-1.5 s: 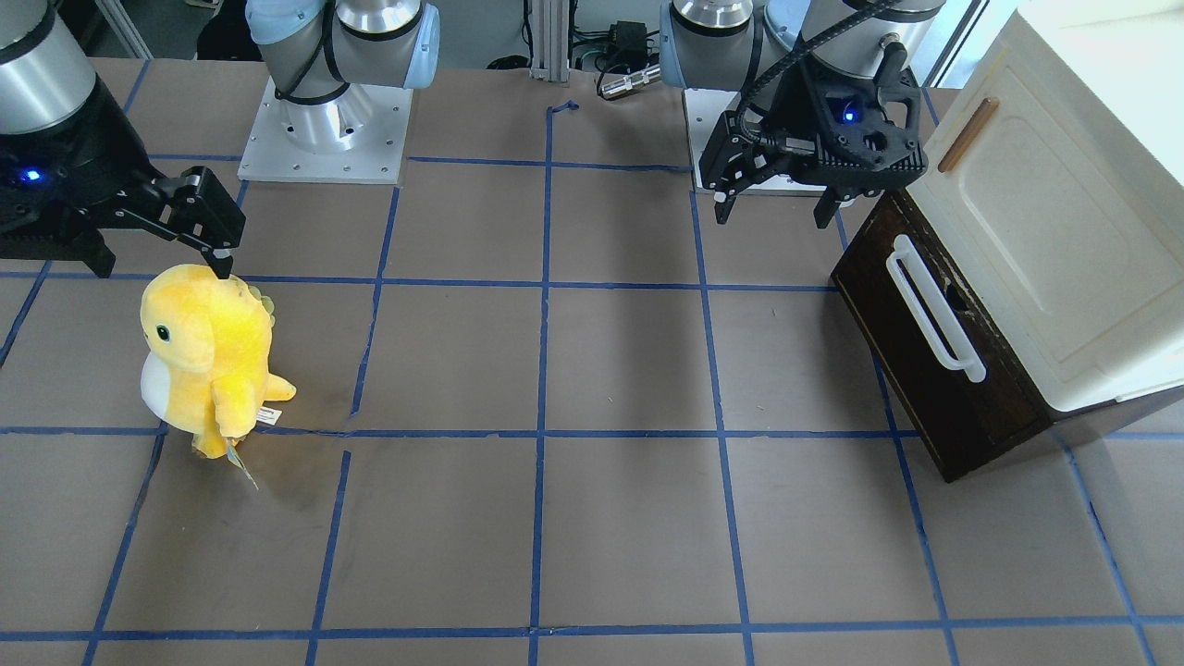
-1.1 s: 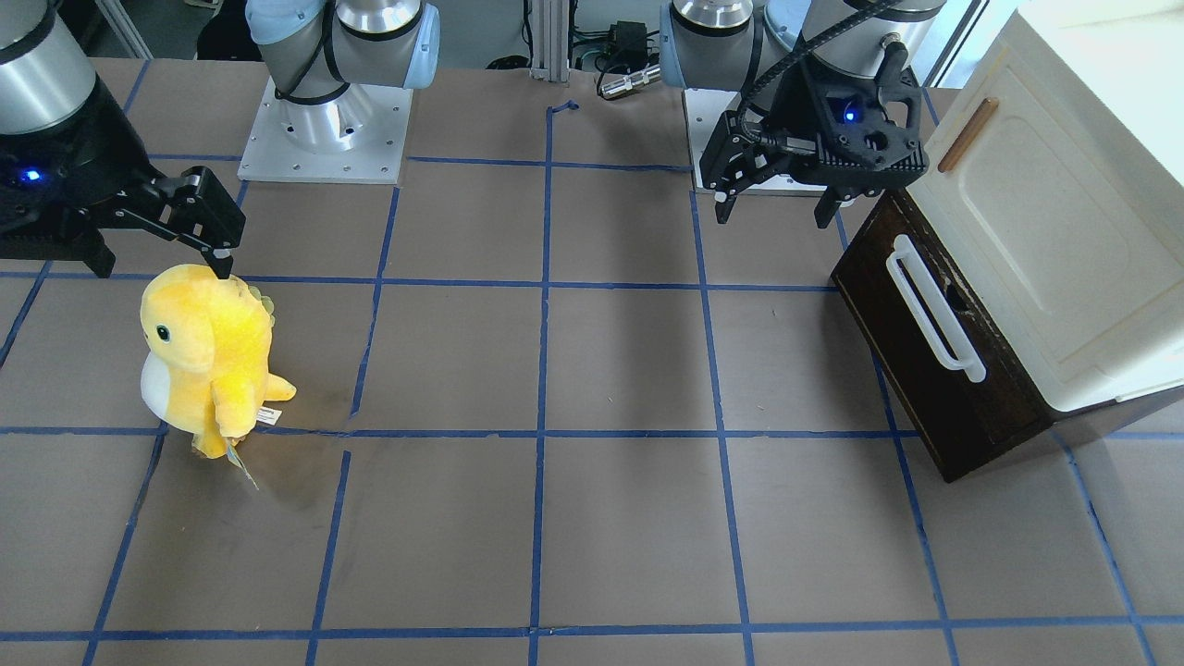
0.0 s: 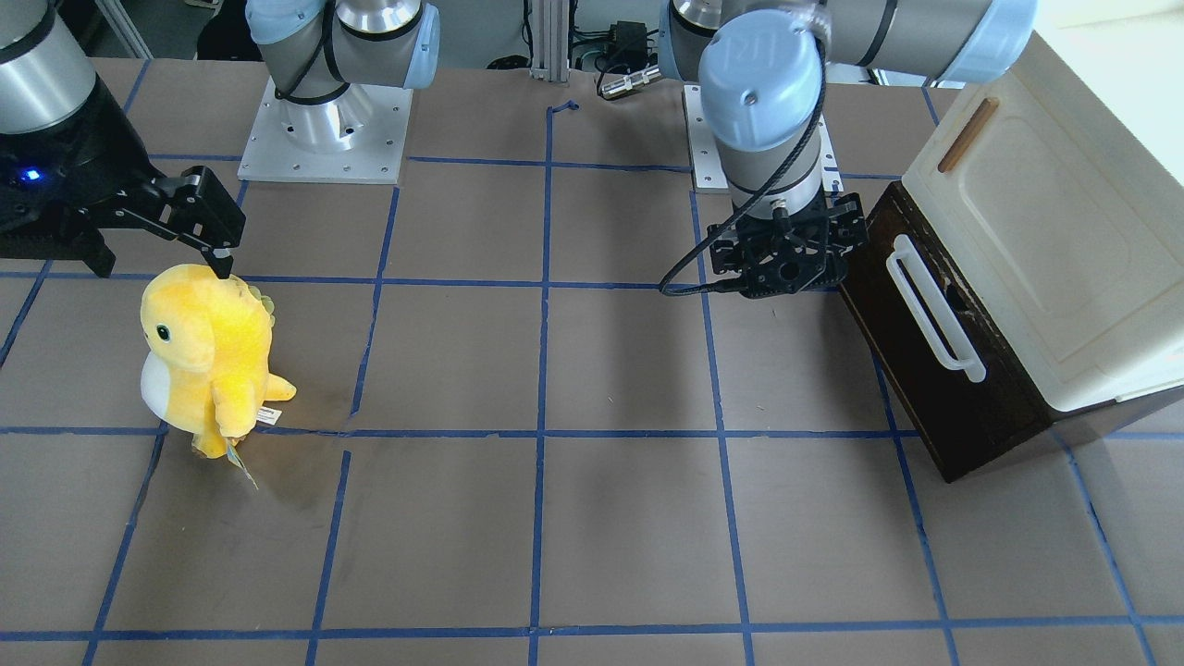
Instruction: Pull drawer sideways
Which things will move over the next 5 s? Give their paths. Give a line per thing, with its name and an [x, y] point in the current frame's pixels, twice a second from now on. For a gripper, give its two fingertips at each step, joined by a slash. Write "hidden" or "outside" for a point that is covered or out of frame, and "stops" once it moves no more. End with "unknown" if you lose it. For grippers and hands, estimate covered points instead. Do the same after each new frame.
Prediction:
dark wooden drawer with white handle: [1042, 305] [1042, 305] [1042, 305] [1042, 305] [1042, 305] [1042, 305] [1042, 305] [1036, 307] [1030, 308] [1019, 311] [999, 316]
robot's left gripper: [831, 259]/[752, 276] [829, 286]/[764, 309] [848, 298]/[797, 318] [877, 307]/[830, 320] [921, 300]/[870, 312] [943, 289]/[891, 303] [951, 290]/[907, 302] [938, 299]/[924, 302] [929, 302]/[915, 305] [908, 306]/[895, 309] [890, 311]/[877, 314]

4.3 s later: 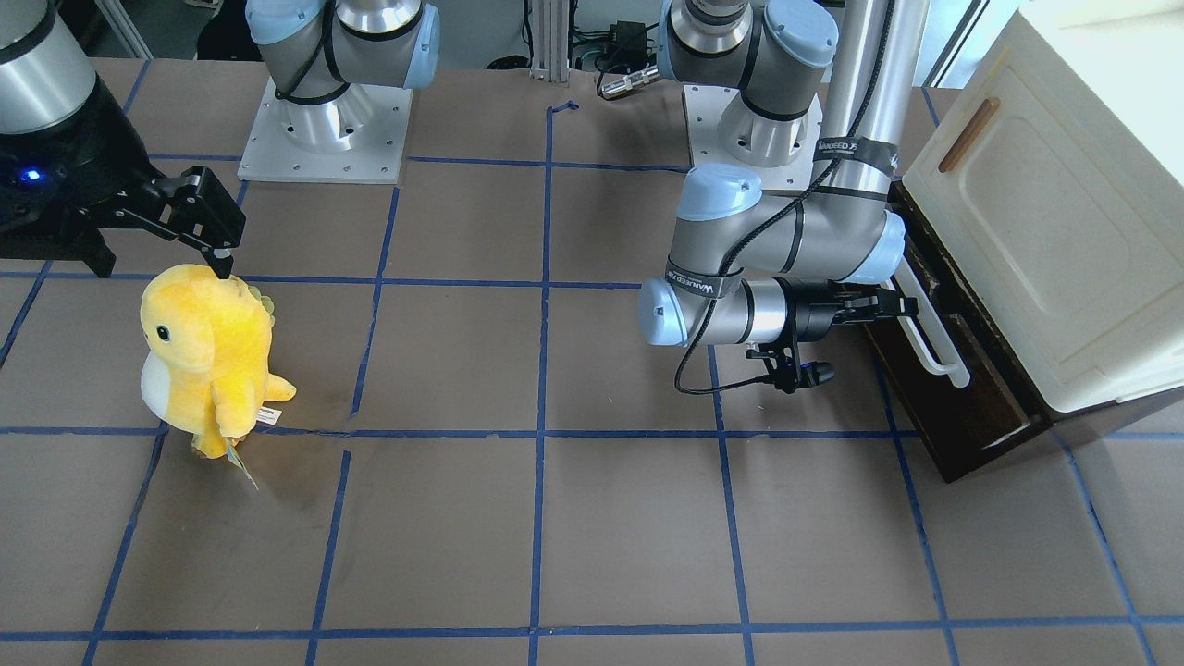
dark wooden drawer with white handle: [1027, 309] [1007, 314] [987, 319] [967, 324] [951, 328] [937, 331] [923, 334] [913, 336] [906, 337] stops
robot's left gripper: [916, 304]/[902, 308] [898, 309]/[885, 312] [873, 315]/[861, 318] [851, 321]/[839, 324] [834, 325]/[823, 327] [818, 329]/[807, 331] [813, 333]/[800, 335] [817, 325]/[777, 336] [814, 316]/[771, 332] [811, 309]/[764, 326] [802, 311]/[751, 330]

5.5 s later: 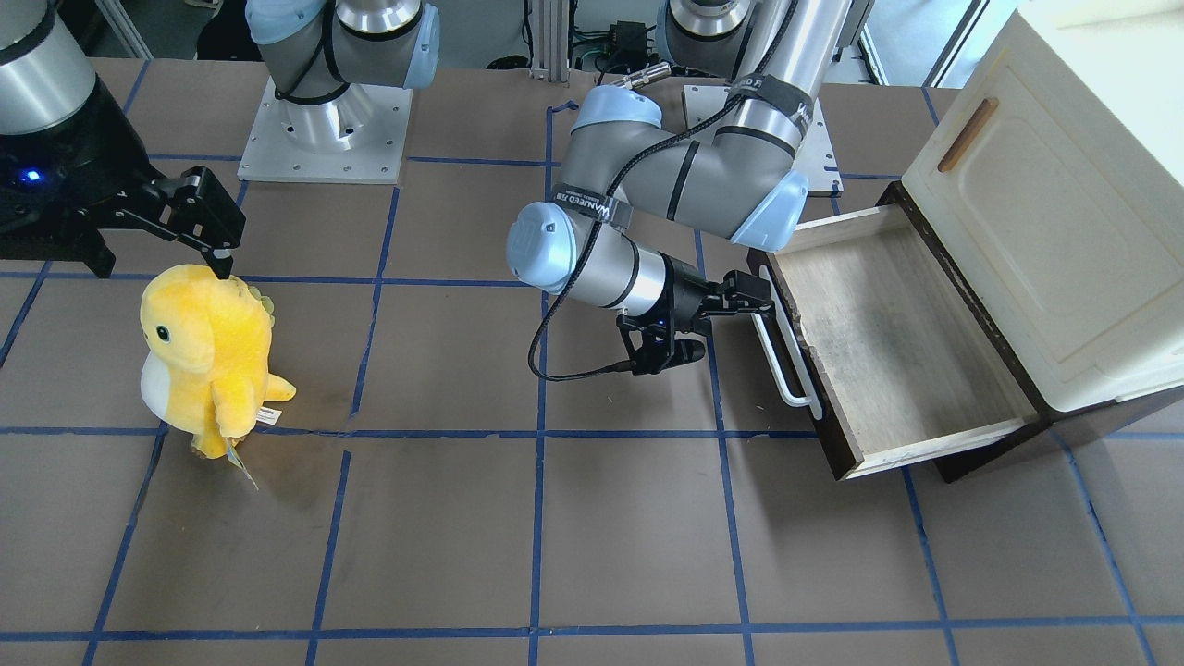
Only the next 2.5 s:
robot's left gripper: [773, 311]/[717, 329] [746, 286]/[675, 296] [748, 242]/[665, 242] [794, 232]/[707, 227] [816, 231]/[728, 228] [816, 230]/[728, 227]

